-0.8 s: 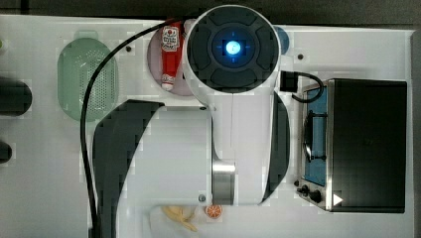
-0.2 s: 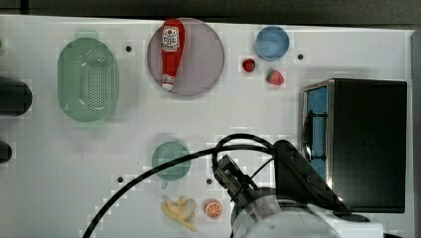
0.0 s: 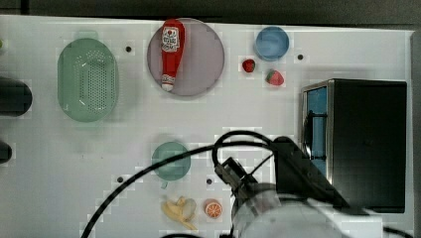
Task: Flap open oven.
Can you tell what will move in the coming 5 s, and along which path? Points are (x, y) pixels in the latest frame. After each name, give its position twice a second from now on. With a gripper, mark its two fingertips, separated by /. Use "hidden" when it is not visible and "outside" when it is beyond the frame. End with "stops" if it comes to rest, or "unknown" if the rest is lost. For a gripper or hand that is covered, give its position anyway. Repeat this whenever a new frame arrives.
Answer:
blue oven door with black handle: (316, 136) (316, 136) (316, 136) (316, 136) (316, 136) (316, 136) (316, 136) (311, 136) (296, 135) (281, 134) (279, 134)
gripper: (262, 204)/(235, 172) (254, 178)/(244, 166) (292, 168)/(279, 160) (331, 144)/(318, 141) (338, 139)/(326, 138) (325, 144)/(314, 143) (327, 141)/(316, 141) (317, 136)/(306, 136) (284, 133)/(276, 134) (255, 138)/(249, 139) (253, 132)/(247, 133)

